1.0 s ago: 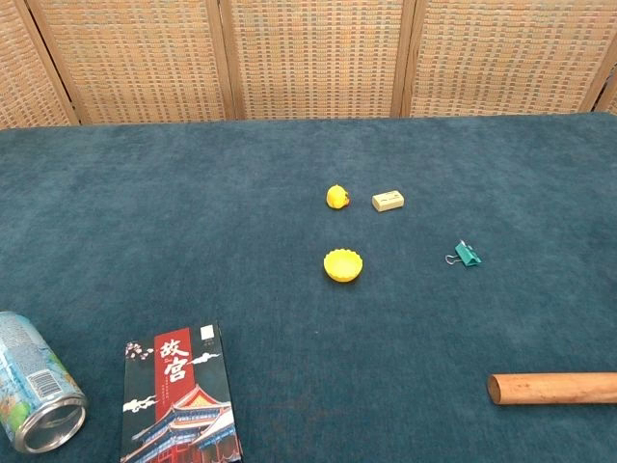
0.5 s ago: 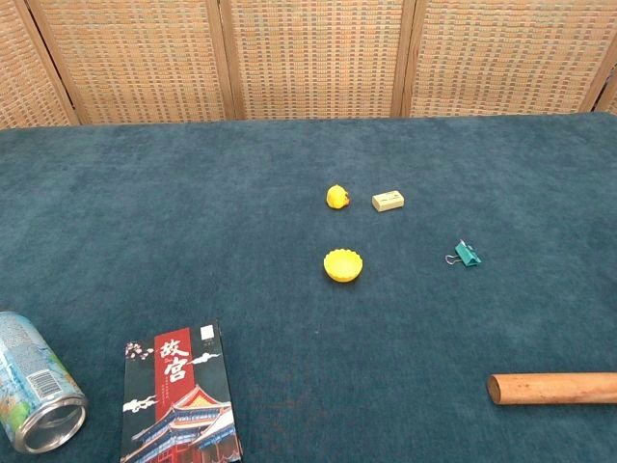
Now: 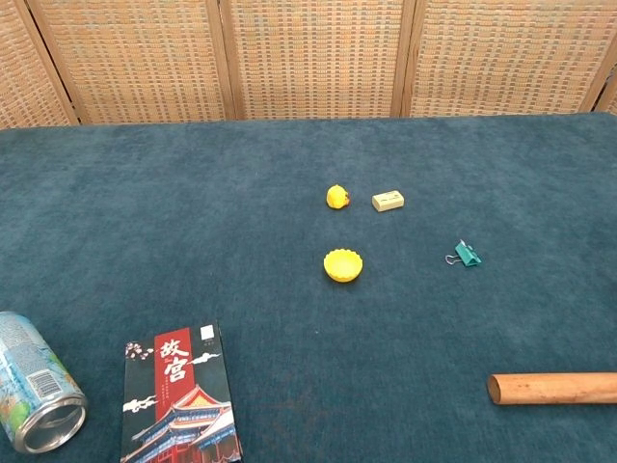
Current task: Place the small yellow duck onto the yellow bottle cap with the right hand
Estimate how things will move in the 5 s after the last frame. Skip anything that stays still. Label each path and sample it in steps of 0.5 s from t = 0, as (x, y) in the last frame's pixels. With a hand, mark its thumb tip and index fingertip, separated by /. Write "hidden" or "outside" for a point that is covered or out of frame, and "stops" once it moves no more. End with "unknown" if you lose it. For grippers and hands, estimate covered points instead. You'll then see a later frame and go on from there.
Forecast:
small yellow duck: (337, 197) (337, 197) (337, 197) (337, 197) (337, 197) (337, 197) (337, 197) (338, 198) (340, 200) (336, 198) (326, 190)
right robot hand: outside outside (415, 172)/(388, 110) (379, 183)/(356, 135) (352, 196)/(333, 158) (340, 205)/(323, 172) (343, 207)/(328, 179) (345, 211)/(333, 187) (343, 210)/(334, 190) (339, 208)/(330, 187) (329, 201)/(320, 180)

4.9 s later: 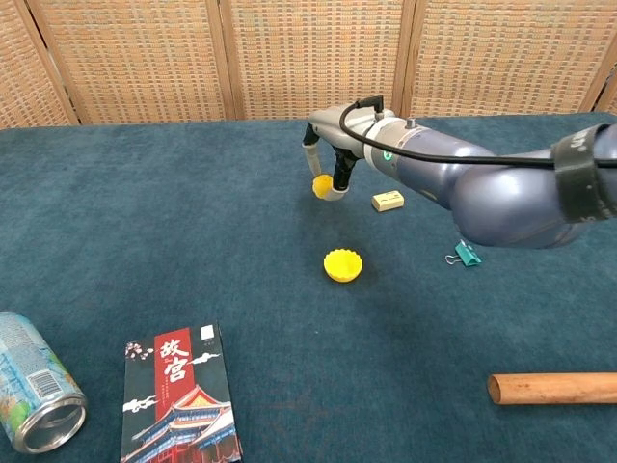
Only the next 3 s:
small yellow duck: (324, 186) (340, 218) (348, 242) (343, 254) (342, 261) stops
right robot hand: (327, 197)/(318, 176) (345, 231)/(333, 205) (353, 256)/(339, 228) (349, 268)/(336, 240) (345, 274)/(325, 238) (369, 250)/(332, 191) (411, 218)/(365, 143)

